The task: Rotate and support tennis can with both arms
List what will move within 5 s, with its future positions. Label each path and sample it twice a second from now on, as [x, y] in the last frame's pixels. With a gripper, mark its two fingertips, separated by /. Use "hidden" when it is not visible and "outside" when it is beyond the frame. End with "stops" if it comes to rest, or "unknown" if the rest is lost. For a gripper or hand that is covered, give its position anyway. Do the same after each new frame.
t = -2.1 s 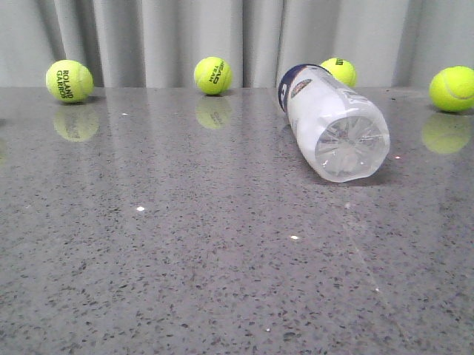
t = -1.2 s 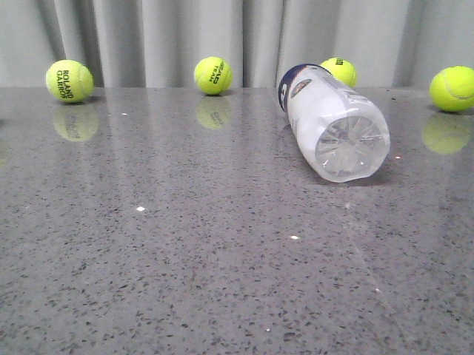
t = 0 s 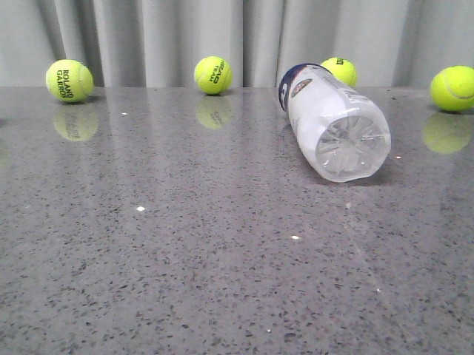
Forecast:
white and blue tennis ball can: [333, 121] [333, 121] [333, 121] [333, 121] [336, 121] [341, 120] [341, 119] [315, 65] [278, 90] [241, 115] [241, 115]
robot's right gripper: outside outside outside [433, 32]/outside [346, 101]/[401, 114] [326, 145]/[379, 159] [326, 143]/[370, 153] [315, 108]/[334, 99] [271, 122]/[266, 99] [260, 174]/[254, 150] [259, 179]/[253, 151]

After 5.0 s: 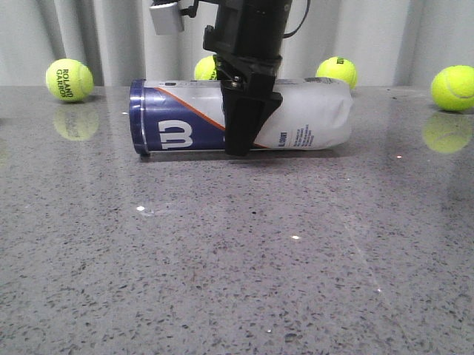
white and blue tennis ball can: [241, 115] [241, 115] [240, 115] [242, 122] [243, 126] [241, 121] stops
robot's left gripper: outside outside outside outside outside outside outside outside [39, 82]/[88, 47] [128, 123]/[161, 83] [201, 136]/[232, 94]
robot's right gripper: [259, 179]/[253, 151] [260, 128]/[261, 103] [291, 16]/[337, 17] [407, 76]/[442, 78] outside outside outside outside stops

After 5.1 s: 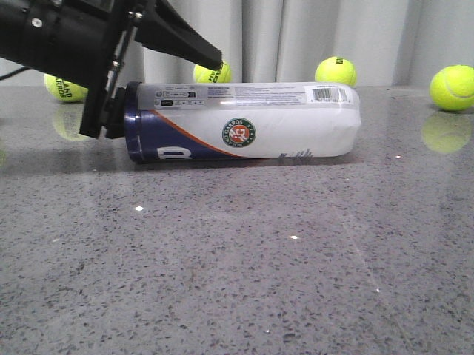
white and blue tennis ball can: [242, 121] [252, 116] [253, 91] [231, 27] [181, 7] [180, 21] [179, 35] [185, 46] [217, 48] stops
robot's left gripper: [209, 140]/[240, 99] [228, 123]/[238, 107] [244, 89]/[247, 83] outside outside outside outside outside outside outside outside

